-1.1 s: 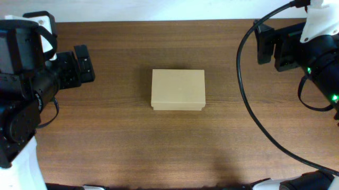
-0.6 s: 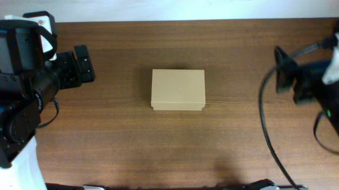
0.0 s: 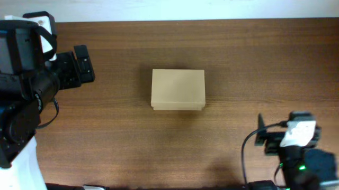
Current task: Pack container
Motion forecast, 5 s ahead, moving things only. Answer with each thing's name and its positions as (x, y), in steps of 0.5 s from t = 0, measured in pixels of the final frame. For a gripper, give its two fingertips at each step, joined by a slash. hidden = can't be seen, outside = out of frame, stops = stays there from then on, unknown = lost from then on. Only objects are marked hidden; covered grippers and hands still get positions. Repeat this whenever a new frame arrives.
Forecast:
robot's left gripper: (43, 61)/(87, 54) (43, 62)/(87, 54) (43, 61)/(87, 54) (43, 61)/(87, 54) (43, 62)/(87, 54) (33, 93)/(78, 85) (9, 102)/(49, 84) (37, 117)/(66, 99) (46, 125)/(73, 109) (54, 126)/(80, 111) (61, 130)/(87, 116)
robot's right gripper: (260, 115)/(296, 114) (243, 125)/(273, 123) (240, 128)/(268, 126) stops

